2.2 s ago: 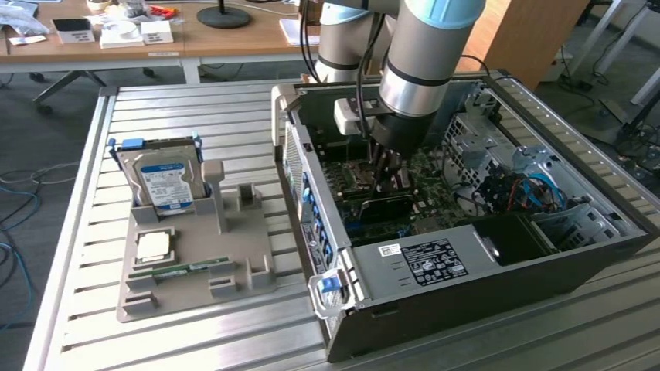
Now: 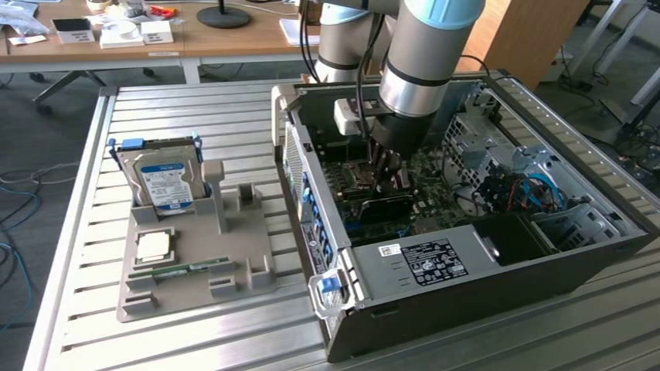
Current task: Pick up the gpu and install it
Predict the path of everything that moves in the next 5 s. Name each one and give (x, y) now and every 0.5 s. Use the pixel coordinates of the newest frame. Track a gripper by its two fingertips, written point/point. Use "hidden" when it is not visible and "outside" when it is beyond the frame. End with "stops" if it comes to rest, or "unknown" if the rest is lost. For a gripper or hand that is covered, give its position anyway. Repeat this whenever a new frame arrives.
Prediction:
gripper: (378, 191)/(378, 191) (378, 191)/(378, 191) (378, 191)/(378, 191) (378, 191)/(378, 191) (378, 190)/(378, 191) (379, 187)/(379, 188) (381, 182)/(381, 182) (383, 175)/(383, 176) (385, 168)/(385, 169) (386, 163)/(386, 163) (387, 161)/(387, 161)

